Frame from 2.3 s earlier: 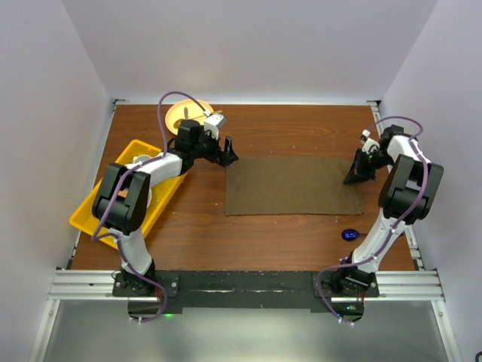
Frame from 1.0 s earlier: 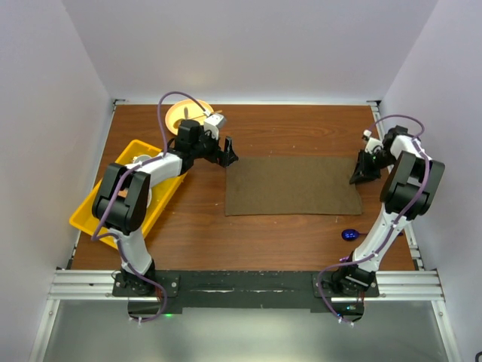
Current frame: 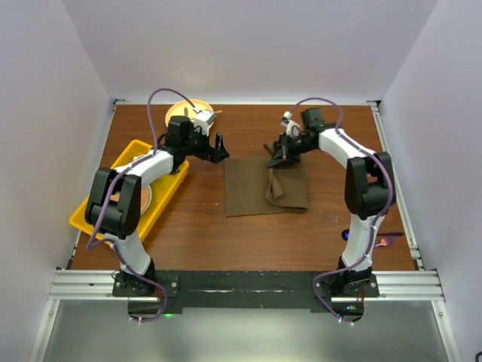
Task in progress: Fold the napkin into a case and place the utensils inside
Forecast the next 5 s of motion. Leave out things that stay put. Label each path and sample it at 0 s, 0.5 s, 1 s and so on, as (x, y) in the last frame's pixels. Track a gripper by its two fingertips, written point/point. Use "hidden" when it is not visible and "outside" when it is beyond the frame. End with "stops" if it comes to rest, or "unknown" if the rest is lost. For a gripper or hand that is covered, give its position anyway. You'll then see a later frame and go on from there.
brown cloth napkin: (267, 186) (280, 185) (309, 178) (311, 175) (299, 184) (289, 189) (290, 188) (286, 189) (280, 192) (275, 193) (276, 187)
robot's left gripper: (211, 147)/(228, 155) (208, 147)/(225, 155) (207, 147)/(224, 155) (207, 148)/(225, 155) (207, 148)/(225, 156) (200, 156)/(218, 161) (201, 156)/(219, 161) (203, 156)/(220, 161) (223, 158)/(233, 165) (223, 177)/(228, 181) (237, 179)/(238, 182)
robot's right gripper: (268, 167)/(268, 167) (260, 185)/(260, 185) (306, 173)/(306, 173) (293, 173)/(294, 173) (281, 184)/(281, 184) (286, 201)/(286, 201) (279, 191)/(279, 191) (270, 189)/(275, 186) (288, 181)/(293, 180) (273, 189)/(275, 186) (285, 174)/(288, 171)

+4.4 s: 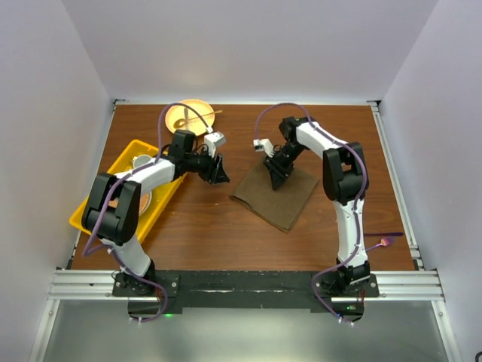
brown cloth napkin: (275, 194) (276, 188) (277, 182) stops
robot's left gripper: (224, 175)/(229, 179) (235, 180)/(237, 183) (243, 185)/(243, 187) (258, 204)/(258, 207) (262, 194)/(262, 203) (265, 200)/(264, 210) (263, 204)/(261, 214) (251, 201)/(250, 206) (255, 204)/(252, 209) (255, 208)/(252, 212) (257, 208)/(255, 211)
robot's right gripper: (274, 189)/(276, 186) (281, 173)/(283, 168) (292, 181)/(296, 179) (290, 159)/(295, 157) (312, 165)/(318, 165) (310, 190)/(315, 193) (310, 191)/(316, 193) stops

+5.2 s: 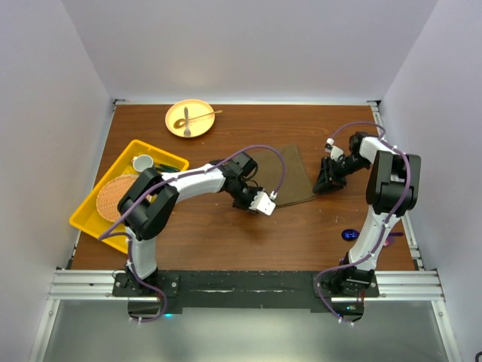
brown cloth napkin: (276, 179) (276, 179) (275, 179) (274, 179) (274, 179) (277, 185) (279, 190) (280, 192) (280, 192) (282, 191) (285, 191)
robot's left gripper: (257, 207)/(254, 213) (256, 211)/(255, 212) (256, 203)/(256, 203) (253, 204)/(252, 207) (251, 180)/(251, 190) (255, 193)/(256, 195) (253, 180)/(258, 192) (259, 102)/(274, 119) (271, 161)/(280, 155) (264, 163)/(272, 155) (258, 160)/(269, 166)
robot's right gripper: (314, 191)/(319, 193) (315, 191)/(321, 193) (315, 191)/(321, 194) (316, 189)/(322, 192) (308, 171)/(314, 174) (292, 188)/(296, 190) (294, 184)/(300, 187) (291, 109)/(303, 108) (273, 147)/(281, 161) (281, 155)/(288, 168) (286, 155)/(294, 167)

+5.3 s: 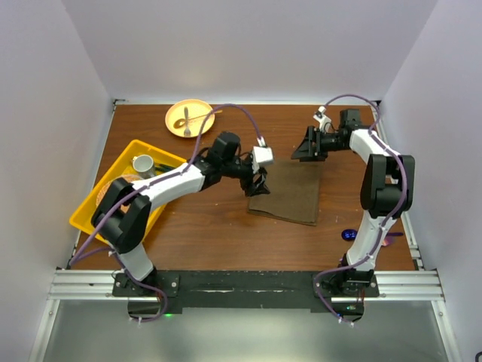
brown cloth napkin: (285, 191) (282, 197) (281, 199) stops
robot's left gripper: (266, 173)/(269, 190) (252, 203)/(252, 203) (253, 197)/(252, 203) (282, 231)/(280, 235) (285, 239)/(282, 245) (283, 241)/(282, 242) (282, 233)/(281, 236) (282, 234)/(281, 238) (283, 234)/(280, 240) (283, 236)/(283, 237) (285, 196)/(285, 196)
robot's right gripper: (292, 158)/(299, 160) (297, 179)/(299, 179) (296, 193)/(299, 194) (299, 195)/(302, 195) (299, 199)/(303, 200) (299, 199)/(303, 200) (299, 199)/(303, 200) (300, 199)/(304, 200) (300, 199)/(304, 200) (299, 199)/(304, 200) (299, 189)/(307, 191)

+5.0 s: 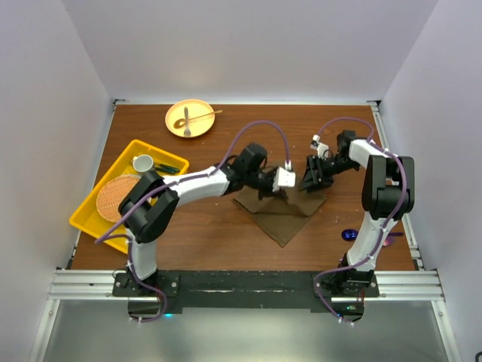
robot's left gripper: (285, 196)/(285, 196) (277, 166)/(277, 166) (278, 163)/(278, 163) (277, 165)/(277, 166) (249, 155)/(253, 162) (247, 170)/(250, 177) (267, 167)/(268, 170) (264, 187)/(266, 189) (265, 191)/(267, 192) (261, 194)/(263, 194) (261, 194)/(263, 194)
robot's right gripper: (299, 189)/(307, 191) (301, 184)/(314, 185) (307, 186)/(312, 186) (312, 191)/(312, 191) (312, 196)/(312, 196) (306, 200)/(306, 200) (306, 198)/(306, 198) (306, 195)/(306, 195) (307, 196)/(307, 196) (305, 194)/(310, 195) (280, 183)/(289, 185)

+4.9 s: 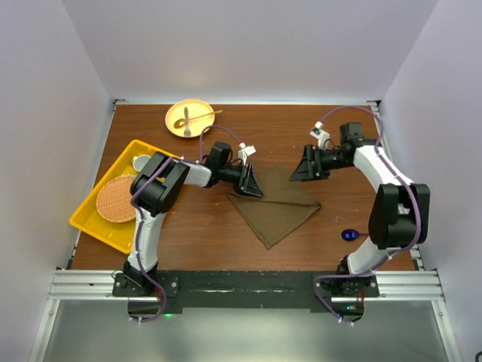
brown cloth napkin: (274, 204) (275, 204) (276, 205) (276, 205) (277, 205) (277, 205) (276, 205) (276, 207) (273, 210) (268, 216) (268, 216)
robot's left gripper: (261, 194)/(263, 194) (261, 193)/(263, 194) (261, 193)/(263, 193) (265, 188)/(268, 189) (268, 196)/(270, 196) (256, 194)/(258, 193) (250, 181)/(252, 182) (242, 181)/(245, 183) (242, 173)/(245, 177) (254, 177)/(256, 183) (265, 185)/(265, 187)
robot's right gripper: (290, 179)/(300, 180) (273, 196)/(280, 204) (294, 196)/(299, 207) (296, 201)/(301, 208) (298, 204)/(303, 209) (299, 204)/(304, 209) (295, 194)/(299, 197) (296, 179)/(301, 180) (297, 199)/(301, 199) (297, 182)/(307, 183) (289, 176)/(297, 178)

